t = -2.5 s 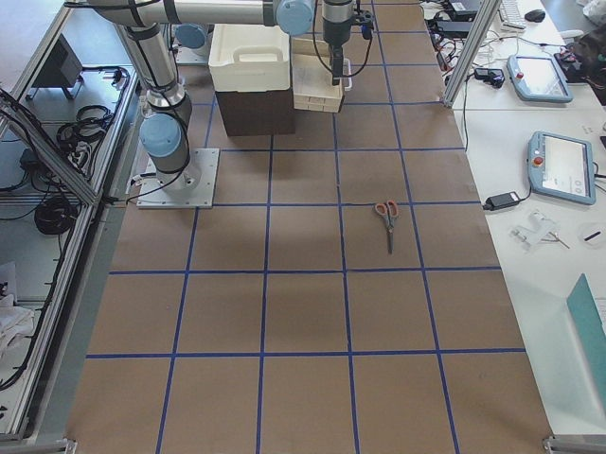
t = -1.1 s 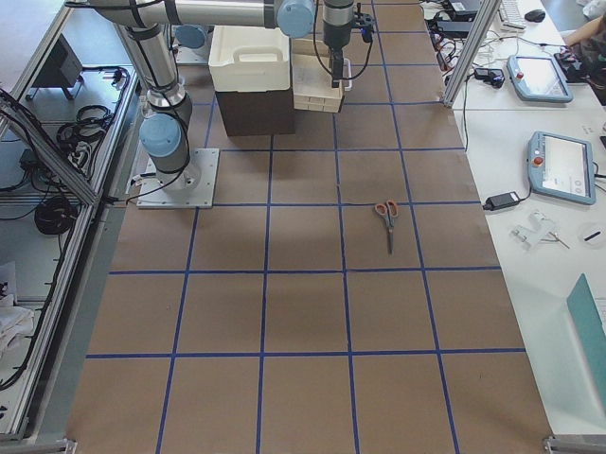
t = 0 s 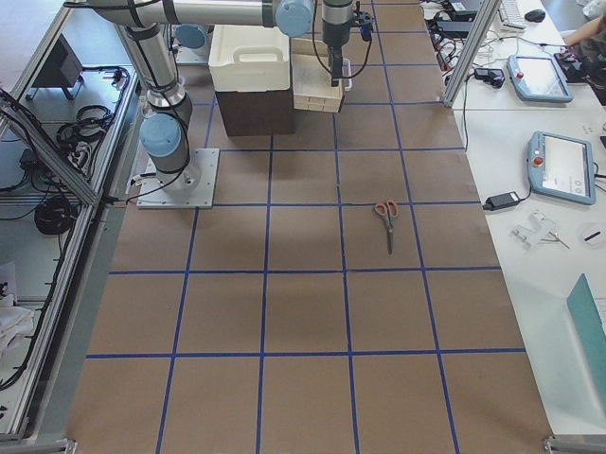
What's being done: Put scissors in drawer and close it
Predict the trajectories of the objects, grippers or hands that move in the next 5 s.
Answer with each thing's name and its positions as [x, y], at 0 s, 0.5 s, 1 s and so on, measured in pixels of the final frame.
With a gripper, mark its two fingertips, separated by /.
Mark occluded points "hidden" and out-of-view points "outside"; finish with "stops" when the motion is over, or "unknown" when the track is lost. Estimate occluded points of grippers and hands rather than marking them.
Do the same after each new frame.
robot's right gripper: [332, 67]/[335, 86] [330, 60]/[333, 79] [333, 79]/[348, 96] [345, 130]/[368, 145] [357, 178]/[384, 186] [364, 200]/[392, 203] [371, 215]/[399, 214] [381, 223]/[408, 220] [379, 225]/[405, 222] [375, 224]/[401, 222] [377, 225]/[400, 223]

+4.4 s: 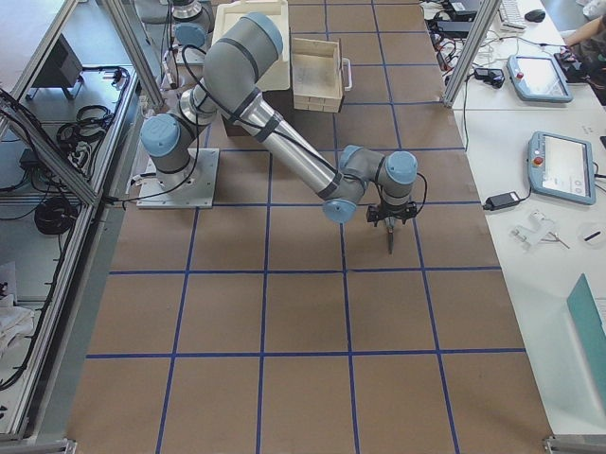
orange-handled scissors: [387, 220] [387, 220] [387, 220] [387, 205] [381, 171] [366, 126] [351, 80] [333, 63] [321, 62] [320, 69] [319, 74]
robot's right gripper: [376, 224]/[401, 222] [377, 225]/[400, 223] [382, 225]/[391, 225] [382, 215]/[391, 214] [380, 171]/[389, 169] [364, 119]/[373, 118] [343, 77]/[351, 78] [323, 59]/[331, 59] [317, 63]/[324, 64] [315, 67]/[324, 69] [315, 58]/[337, 63]

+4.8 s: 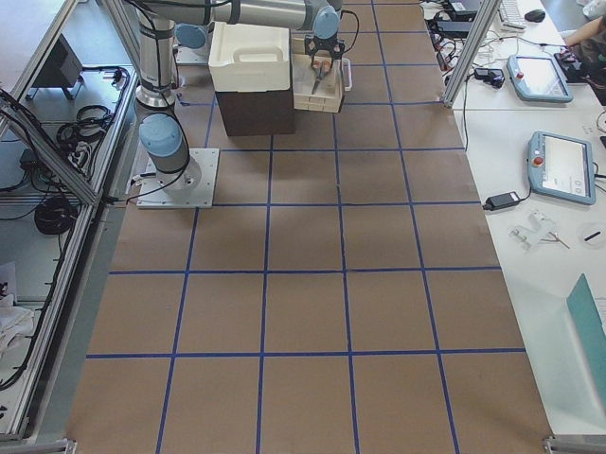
orange-handled scissors: [319, 74] [319, 74] [319, 74] [319, 74] [319, 74] [319, 74] [318, 74] [316, 73] [313, 73] [306, 71] [298, 70]
wooden drawer with white handle: [317, 75] [317, 75] [317, 75] [317, 75] [317, 75] [317, 75] [317, 75] [314, 74] [312, 73] [305, 72] [295, 71]
robot's left gripper: outside outside outside/[338, 1] [349, 26]/[353, 38] [363, 48]/[368, 61] [362, 66]/[366, 81] [359, 76]/[362, 91] [355, 79]/[357, 94] [347, 79]/[350, 94] [340, 76]/[342, 91] [330, 71]/[332, 86]
robot's right gripper: [315, 65]/[329, 67] [322, 49]/[343, 59] [329, 48]/[337, 66] [339, 60]/[340, 79] [340, 63]/[341, 81] stops

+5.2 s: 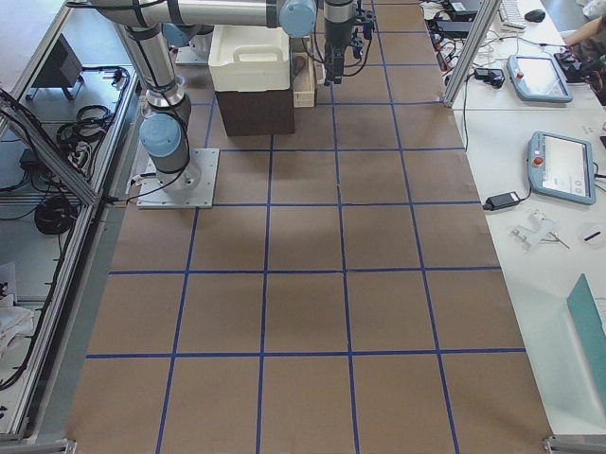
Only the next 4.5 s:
wooden drawer with white handle: [292, 71] [279, 70] [276, 70] stops
robot's left gripper: [327, 68]/[328, 84] [315, 64]/[315, 80] [306, 63]/[307, 79] [305, 62]/[305, 78] [327, 45]/[329, 60] [332, 17]/[333, 31] [313, 3]/[315, 16] outside outside outside

